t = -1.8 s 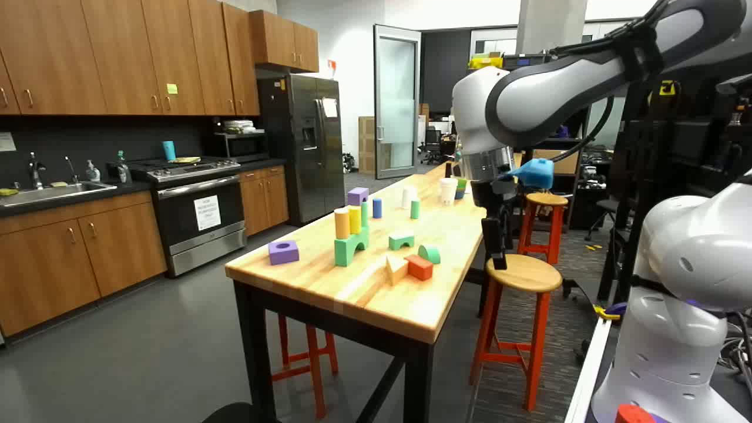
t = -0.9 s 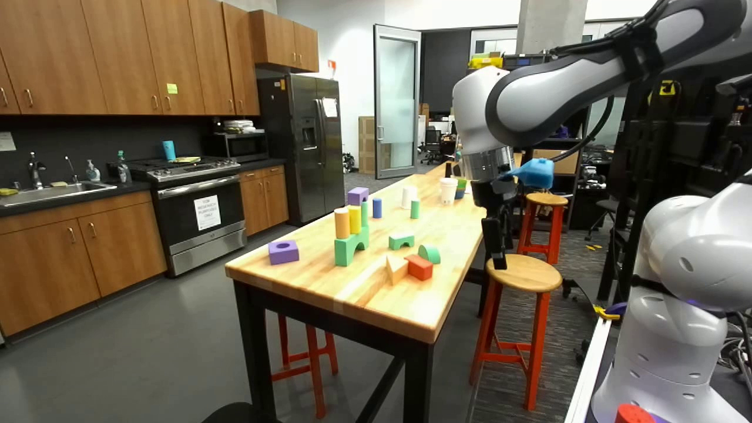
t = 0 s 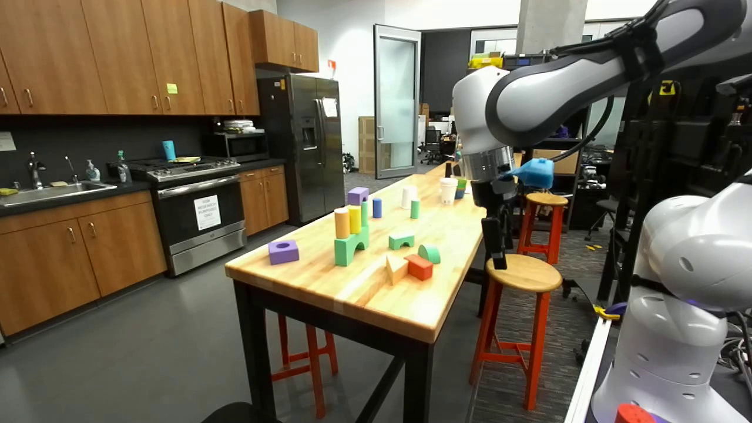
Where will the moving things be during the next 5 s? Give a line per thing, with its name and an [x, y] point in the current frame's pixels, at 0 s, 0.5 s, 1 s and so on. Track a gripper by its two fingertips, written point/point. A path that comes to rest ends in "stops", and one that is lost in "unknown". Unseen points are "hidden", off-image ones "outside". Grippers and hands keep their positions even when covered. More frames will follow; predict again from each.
gripper: [506, 251]/[500, 270] [506, 251]/[500, 270] [506, 251]/[500, 270] [483, 244]/[476, 263] [452, 238]/[448, 259] [444, 237]/[451, 256] [443, 239]/[451, 257] [415, 236]/[425, 255] [400, 237]/[412, 253] [407, 225]/[418, 241] [398, 226]/[408, 242]

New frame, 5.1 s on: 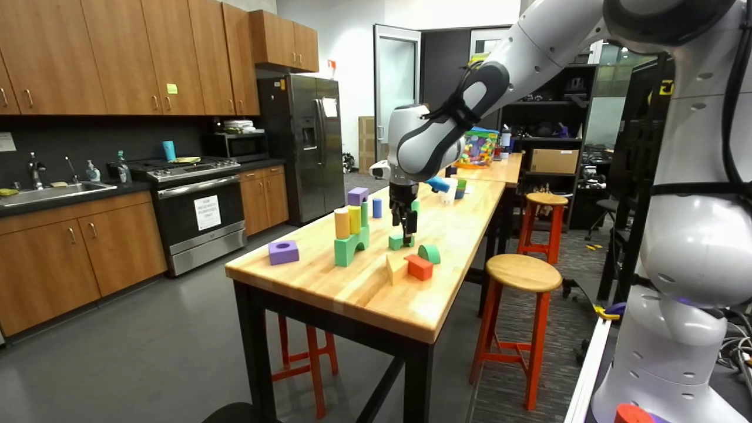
small green arch block: [401, 241] [401, 241] [401, 241] [401, 241] [401, 241] [401, 241] [401, 241] [400, 239] [398, 236] [397, 227] [399, 201]
gripper: [395, 227]/[406, 243] [394, 228]/[404, 244] [396, 239]/[406, 254] [390, 228]/[399, 243] [385, 231]/[395, 244] [393, 236]/[402, 245] [391, 234]/[402, 243] [394, 238]/[399, 243] [393, 238]/[398, 242] [392, 228]/[397, 233] [393, 201]/[398, 207]

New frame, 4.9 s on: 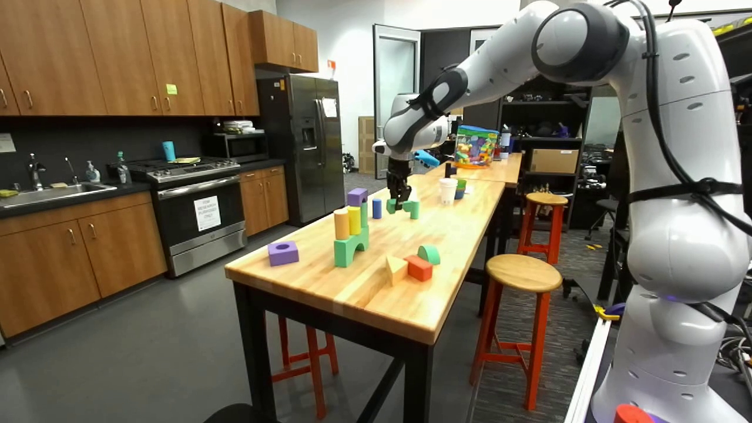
small green arch block: [399, 204] [397, 175] [393, 161] [389, 163] [388, 163] [380, 156] [376, 153] [375, 153] [372, 155] [364, 160] [350, 168]
gripper: [393, 205]/[398, 211] [391, 175]/[395, 181] [383, 161]/[391, 167] [381, 163]/[389, 168] [381, 163]/[389, 168] [371, 156]/[382, 161] [369, 153]/[380, 157] [368, 153]/[380, 157] [368, 154]/[380, 158] [356, 161]/[369, 165] [344, 169]/[357, 172]

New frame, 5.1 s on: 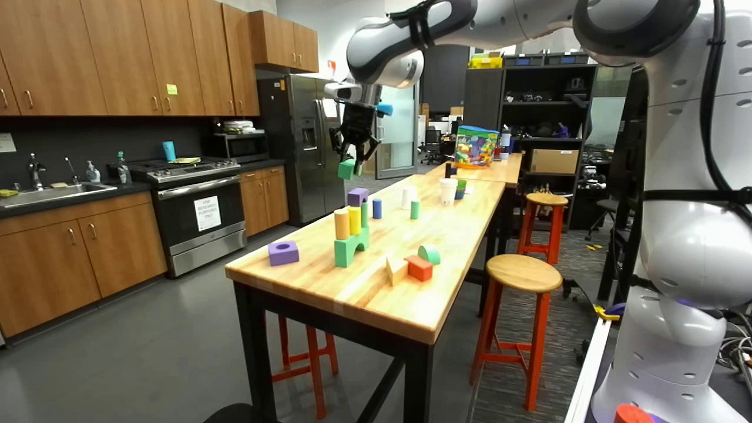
small green arch block: [348, 169] [339, 172] [337, 173] [337, 173] [333, 180] [326, 185] [323, 187] [326, 183] [328, 183] [333, 184] [337, 186]
gripper: [342, 169]/[354, 173] [330, 172]/[342, 177] [331, 172]/[342, 177] [330, 172]/[342, 177] [326, 179]/[338, 184] [319, 184]/[331, 189] [316, 186]/[327, 191] [318, 183]/[330, 187] [321, 184]/[333, 187] [326, 183]/[338, 187] [330, 187]/[341, 190]

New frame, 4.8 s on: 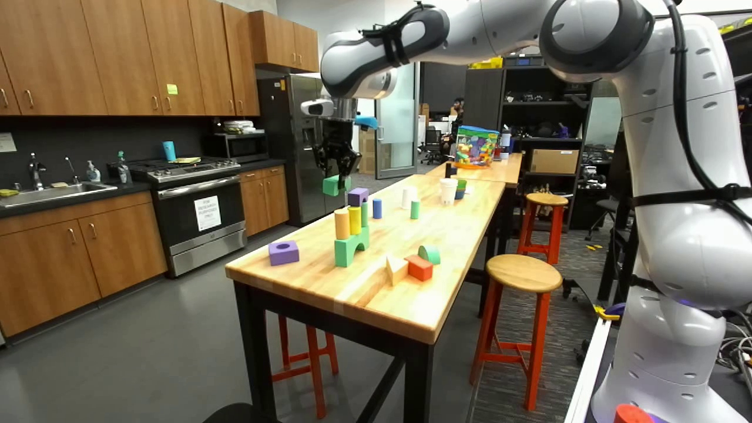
small green arch block: [336, 184] [338, 187] [340, 190] [342, 193] [343, 195] [343, 197] stops
gripper: [329, 185]/[340, 189] [330, 189]/[342, 192] [333, 190]/[345, 193] [335, 193]/[347, 196] [335, 196]/[347, 199] stops

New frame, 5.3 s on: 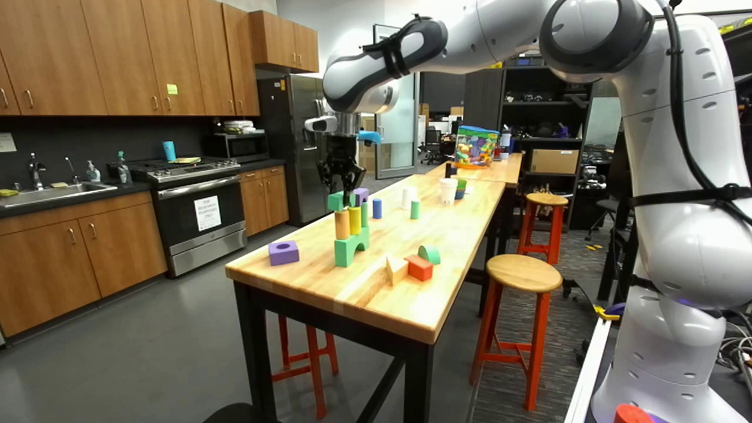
gripper: [334, 201]/[345, 204] [334, 201]/[346, 204] [336, 201]/[347, 203] [336, 201]/[347, 204] [337, 202]/[348, 204] [337, 203]/[348, 205] [337, 203]/[348, 205] [333, 201]/[351, 205] [333, 201]/[351, 205] [330, 198]/[356, 204] [323, 186]/[350, 193]

